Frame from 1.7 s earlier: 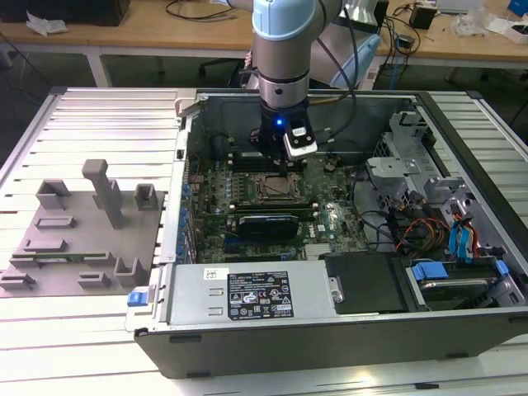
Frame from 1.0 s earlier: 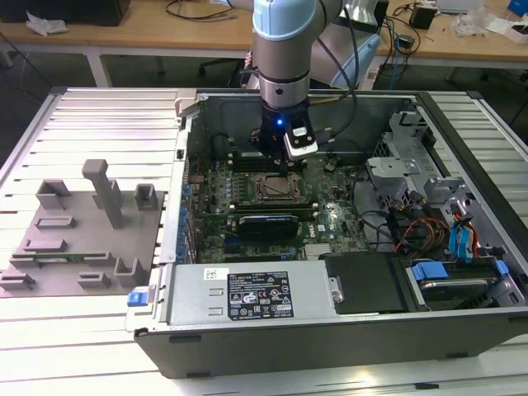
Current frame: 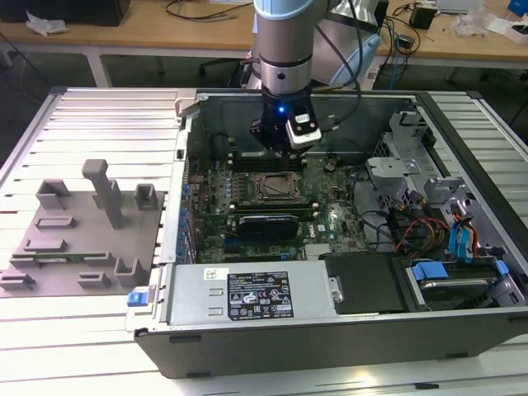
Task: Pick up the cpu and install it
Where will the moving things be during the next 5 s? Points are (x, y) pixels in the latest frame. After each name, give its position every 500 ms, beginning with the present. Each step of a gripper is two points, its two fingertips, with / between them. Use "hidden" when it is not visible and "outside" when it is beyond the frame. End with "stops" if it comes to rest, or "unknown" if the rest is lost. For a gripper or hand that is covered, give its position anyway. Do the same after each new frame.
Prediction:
gripper: (286, 166)/(286, 166) (287, 165)/(286, 165) (287, 166)/(286, 166) (287, 167)/(286, 167) (286, 171)/(286, 171) (284, 176)/(283, 176) (281, 180)/(281, 180) stops

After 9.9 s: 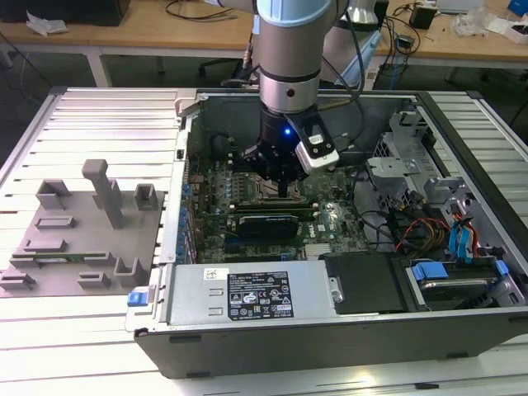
gripper: (282, 195)/(282, 195) (282, 194)/(281, 194) (279, 196)/(278, 196) (279, 197)/(278, 197) (278, 198)/(278, 198) (278, 199)/(277, 199) (277, 199)/(277, 199) (277, 199)/(277, 199) (277, 200)/(276, 200) stops

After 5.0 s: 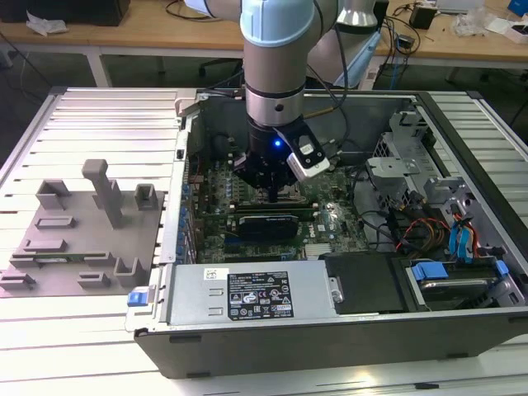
gripper: (273, 200)/(272, 200) (268, 201)/(268, 201) (266, 201)/(265, 201) (266, 201)/(265, 201) (263, 201)/(263, 201) (259, 202)/(259, 202) (259, 203)/(259, 203) (259, 203)/(259, 203) (259, 201)/(259, 201) (259, 198)/(259, 198) (259, 197)/(259, 197)

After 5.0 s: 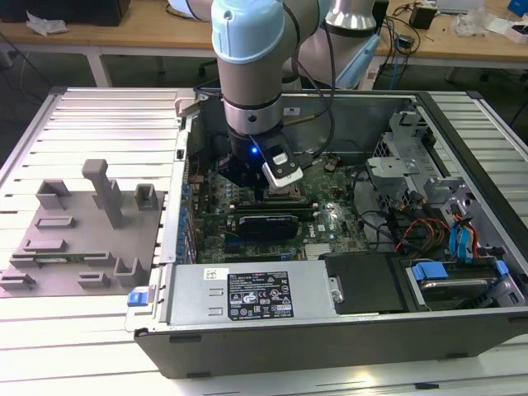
gripper: (259, 197)/(259, 197) (260, 191)/(259, 191) (260, 186)/(260, 186) (260, 181)/(260, 181) (263, 178)/(262, 178) (272, 178)/(271, 178) (276, 178)/(276, 178) (277, 183)/(276, 183) (276, 186)/(276, 186) (274, 190)/(274, 190) (272, 195)/(272, 195)

